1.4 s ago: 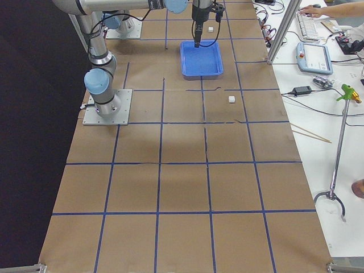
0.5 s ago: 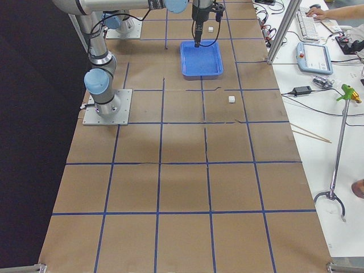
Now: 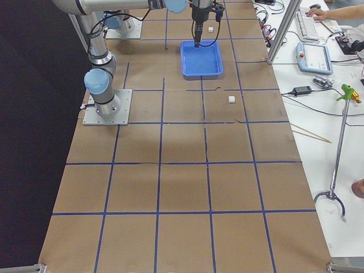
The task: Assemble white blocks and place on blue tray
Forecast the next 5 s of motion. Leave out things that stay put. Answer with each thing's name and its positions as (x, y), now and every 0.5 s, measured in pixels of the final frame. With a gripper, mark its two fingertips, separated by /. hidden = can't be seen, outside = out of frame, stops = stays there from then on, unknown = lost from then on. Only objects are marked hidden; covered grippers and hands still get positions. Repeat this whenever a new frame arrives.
small white block: (210, 30) hidden hidden hidden hidden hidden hidden hidden hidden (209, 27) (206, 37)
robot's left gripper: (195, 1)/(191, 8) (200, 5)/(198, 12) (207, 11)/(207, 18) (215, 19)/(214, 25) (214, 25)/(214, 32) (213, 26)/(213, 32) (211, 28)/(211, 33) (211, 29)/(210, 32) (210, 25)/(209, 27) (210, 27)/(207, 28) (209, 37)/(205, 37)
robot's right gripper: (198, 36)/(197, 47) (198, 36)/(198, 47) (198, 36)/(204, 47) (198, 38)/(210, 46) (205, 47)/(222, 49) (217, 56)/(234, 56) (223, 72)/(240, 71) (225, 83)/(241, 81) (224, 89)/(240, 89) (226, 95)/(241, 95) (226, 98)/(240, 98)

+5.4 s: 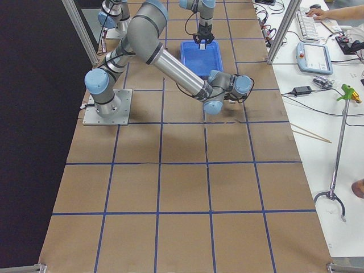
small white block: (231, 99) (231, 99) (231, 99) (232, 95) (232, 89) (223, 78) (214, 68) (205, 57) (201, 55) (200, 58) (199, 60)
small white block: (202, 46) (198, 55) (197, 57) (197, 57) (196, 58) hidden hidden (196, 58) hidden hidden hidden
robot's left gripper: (204, 48)/(199, 48) (201, 57)/(196, 56) (200, 59)/(195, 58) (200, 59)/(192, 58) (201, 56)/(192, 55) (196, 35)/(186, 35) (187, 9)/(175, 10) outside/(175, 1) outside outside outside
robot's right gripper: (223, 99)/(237, 99) (226, 100)/(237, 99) (229, 100)/(235, 100) (232, 98)/(238, 98) (229, 90)/(235, 90) (221, 79)/(227, 79) (205, 69)/(211, 69) (200, 57)/(205, 57) (198, 56)/(203, 56) (197, 61)/(202, 61) (197, 62)/(202, 62)

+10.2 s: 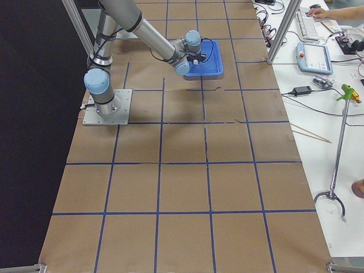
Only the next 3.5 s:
robot's right gripper: (193, 63)/(198, 63) (193, 63)/(199, 63) (192, 62)/(200, 63) (191, 62)/(204, 62) (193, 57)/(207, 59) (196, 50)/(208, 57) (196, 48)/(202, 59) (199, 41)/(200, 53)

